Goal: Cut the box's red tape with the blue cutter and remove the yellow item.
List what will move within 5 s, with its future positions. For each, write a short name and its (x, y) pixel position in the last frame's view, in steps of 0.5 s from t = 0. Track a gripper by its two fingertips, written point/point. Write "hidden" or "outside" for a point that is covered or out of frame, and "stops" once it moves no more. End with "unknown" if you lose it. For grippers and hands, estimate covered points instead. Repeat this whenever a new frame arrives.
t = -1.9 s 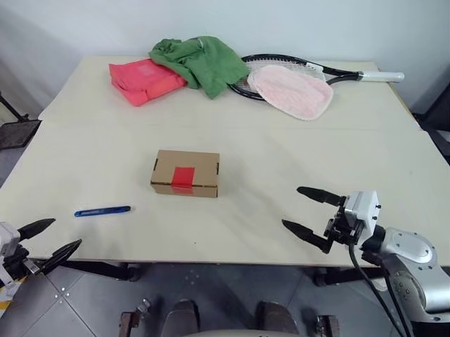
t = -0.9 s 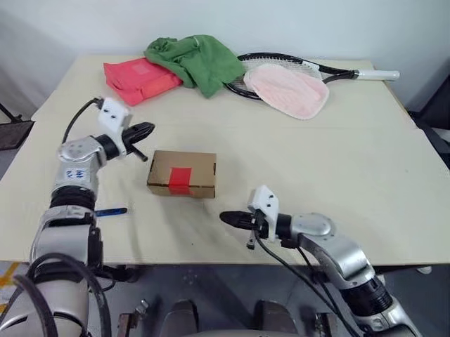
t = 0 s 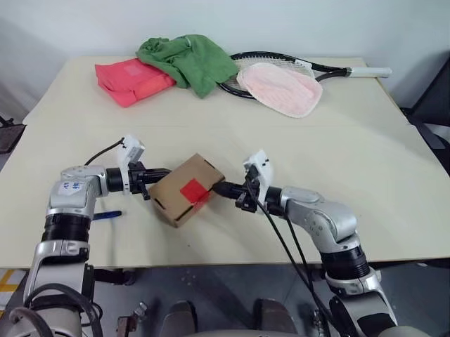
cardboard box with red tape: (186, 190) (198, 189) (216, 188) (243, 186) (251, 186) stops
blue cutter: (94, 216) (90, 219) (96, 213) (99, 212) (99, 212) (99, 212) (99, 212) (99, 212) (100, 212) (102, 212) (106, 213)
left gripper: (172, 172)/(172, 174) (174, 185)/(174, 187) (194, 204)/(193, 206) (227, 204)/(227, 206) (197, 207)/(200, 216) (94, 209)/(106, 236) (22, 216)/(39, 242) (69, 206)/(80, 232) (91, 205)/(98, 227) (95, 207)/(100, 222) (101, 211)/(103, 219)
right gripper: (212, 186)/(212, 188) (255, 179)/(255, 181) (238, 192)/(238, 194) (268, 183)/(268, 185) (276, 182)/(276, 194) (276, 183)/(275, 219) (258, 200)/(260, 254) (259, 207)/(260, 260) (265, 211)/(264, 263) (273, 212)/(269, 264) (275, 215)/(270, 266)

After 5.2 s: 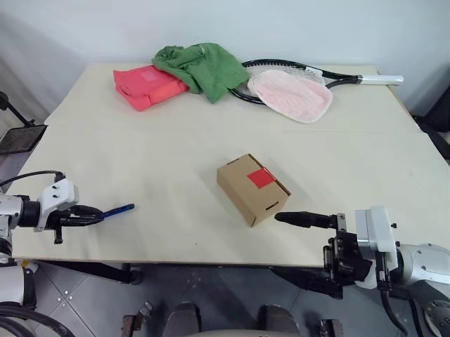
blue cutter: (108, 213) (150, 222) (199, 232) (240, 241) (243, 241) (244, 241) (244, 240) (246, 240) (246, 240) (240, 242) (252, 228)
left gripper: (104, 213)/(104, 218) (148, 221)/(148, 225) (199, 231)/(198, 235) (240, 239)/(239, 243) (244, 239)/(243, 243) (245, 239)/(243, 243) (245, 238)/(243, 242) (246, 238)/(245, 242) (247, 238)/(245, 243) (240, 240)/(239, 244) (253, 225)/(251, 231)
right gripper: (274, 216)/(269, 267) (278, 226)/(272, 269) (283, 237)/(275, 271) (283, 245)/(275, 269) (265, 241)/(261, 251) (255, 238)/(253, 243) (244, 235)/(244, 240) (238, 235)/(237, 240) (242, 240)/(241, 243) (253, 247)/(252, 251) (269, 225)/(260, 235)

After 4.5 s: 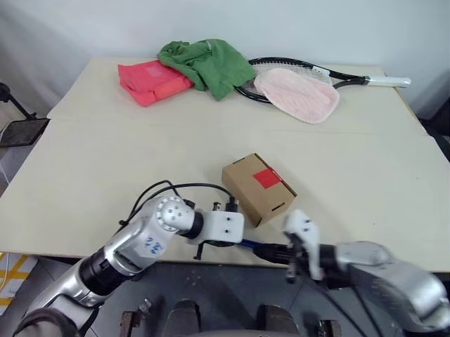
blue cutter: (240, 242) (252, 228) (262, 216) (263, 217) (264, 217) (264, 216) (262, 216) (259, 215) (302, 206) (361, 210) (335, 180)
left gripper: (240, 240)/(239, 244) (253, 225)/(251, 231) (262, 212)/(260, 221) (263, 212)/(261, 221) (263, 212)/(261, 221) (263, 211)/(261, 220) (262, 211)/(259, 219) (263, 192)/(259, 225) (192, 133)/(205, 164) (218, 152)/(226, 167) (246, 168)/(246, 171)
right gripper: (253, 247)/(252, 251) (269, 225)/(260, 235) (279, 209)/(264, 222) (270, 213)/(253, 224) (264, 213)/(254, 221) (259, 215)/(255, 219) (255, 215)/(253, 218) (255, 216)/(253, 218) (304, 209)/(303, 212) (364, 214)/(363, 218) (334, 183)/(333, 187)

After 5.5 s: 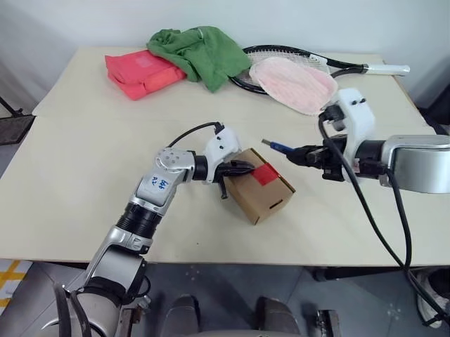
blue cutter: (294, 152) (297, 161) (292, 166) (292, 169) (295, 173) (307, 185) (323, 191) (349, 171) (352, 179) (354, 187) (355, 191)
left gripper: (255, 166)/(255, 169) (250, 166)/(250, 169) (252, 169)/(252, 172) (255, 171)/(254, 173) (258, 176)/(257, 178) (261, 178)/(260, 181) (262, 179)/(261, 182) (256, 181)/(255, 183) (231, 185)/(231, 187) (207, 188)/(206, 190) (207, 193)/(206, 195)
right gripper: (287, 154)/(286, 157) (292, 162)/(291, 165) (288, 168)/(288, 171) (290, 171)/(289, 174) (291, 175)/(290, 178) (302, 188)/(301, 192) (318, 195)/(317, 199) (345, 176)/(344, 179) (349, 173)/(345, 180) (352, 170)/(346, 181) (314, 183)/(311, 189)

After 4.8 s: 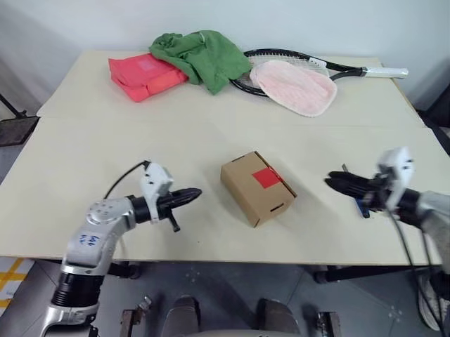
cardboard box with red tape: (258, 189) (251, 195) (245, 199) (244, 199) (244, 199) (244, 199) (244, 199) (245, 200) stops
left gripper: (202, 190)/(201, 192) (215, 197)/(214, 199) (221, 207)/(220, 209) (200, 199)/(200, 201) (235, 192)/(234, 195) (243, 192)/(242, 194) (244, 193)/(244, 196) (247, 194)/(247, 197) stops
right gripper: (328, 173)/(324, 180) (292, 196)/(291, 201) (269, 213)/(269, 216) (302, 201)/(297, 210) (274, 196)/(273, 199) (266, 194)/(266, 197) (266, 196)/(266, 198) (268, 197)/(268, 199) (272, 199)/(272, 201) (276, 201)/(276, 203) (267, 203)/(267, 205)

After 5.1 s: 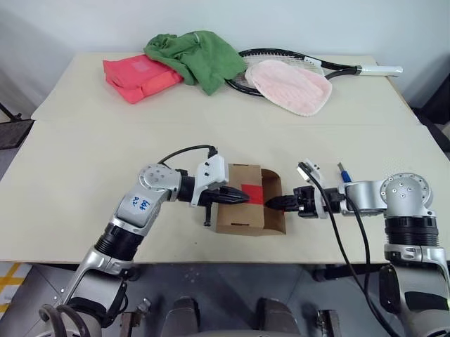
cardboard box with red tape: (247, 200) (247, 200) (268, 193) (268, 191) (265, 193) (264, 194) (263, 194) stops
blue cutter: (352, 190) (352, 190) (356, 191) (357, 192) (361, 194) (364, 195) (361, 194) (356, 191) stops
left gripper: (250, 197)/(249, 199) (245, 189)/(244, 192) (238, 178)/(238, 181) (234, 184)/(234, 187) (231, 197)/(230, 199) (233, 204)/(232, 206) (232, 203)/(231, 205) (224, 181)/(224, 184) (240, 189)/(240, 192) (250, 191)/(249, 193) (245, 190)/(244, 192)
right gripper: (264, 203)/(264, 205) (262, 206)/(262, 208) (285, 192)/(285, 194) (285, 187)/(285, 189) (279, 184)/(279, 186) (273, 183)/(273, 185) (271, 183)/(271, 185) (281, 182)/(281, 184) (283, 179)/(283, 181) (286, 182)/(286, 184) (287, 180)/(287, 183)

